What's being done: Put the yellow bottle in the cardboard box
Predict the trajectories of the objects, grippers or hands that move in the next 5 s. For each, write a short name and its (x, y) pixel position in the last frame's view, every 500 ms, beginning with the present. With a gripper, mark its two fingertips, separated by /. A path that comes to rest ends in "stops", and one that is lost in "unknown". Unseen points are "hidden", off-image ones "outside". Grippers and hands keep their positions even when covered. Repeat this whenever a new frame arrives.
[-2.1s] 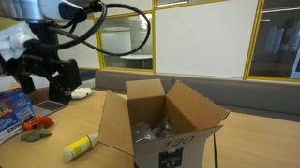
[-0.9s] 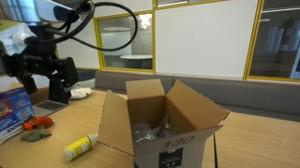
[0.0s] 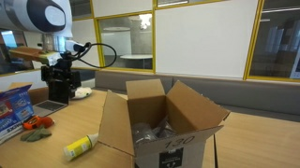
yellow spray bottle: (84, 145) (84, 145) (84, 145) (84, 145) (84, 145) (84, 145) (84, 145) (85, 146) (89, 142) (87, 121) (86, 100)
gripper: (73, 97)/(54, 93) (76, 106)/(67, 100) (81, 116)/(77, 109) (86, 128)/(82, 121) (85, 139)/(80, 132) (85, 146)/(80, 138) (86, 151)/(81, 143) (86, 154)/(82, 148) (92, 150)/(88, 145) (99, 129)/(94, 125) (93, 107)/(86, 103)

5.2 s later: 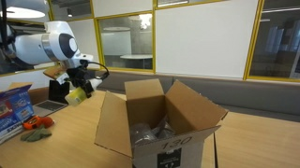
yellow spray bottle: (85, 91) (92, 77) (105, 68) (113, 71) (120, 83) (132, 99) (141, 112) hidden hidden hidden hidden
gripper: (90, 98)/(83, 95) (96, 82)/(89, 79) (113, 78)/(107, 74) (119, 77)/(111, 74) (131, 88)/(118, 88) (147, 104)/(132, 104) (155, 117)/(139, 117) (157, 125)/(139, 125) (161, 123)/(139, 124) (159, 115)/(136, 117) (141, 102)/(118, 102)

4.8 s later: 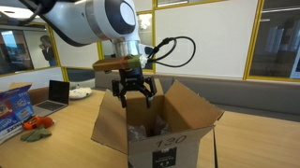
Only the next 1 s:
gripper: (149, 107)/(126, 108) (130, 99)/(107, 97) (113, 118)/(91, 110)

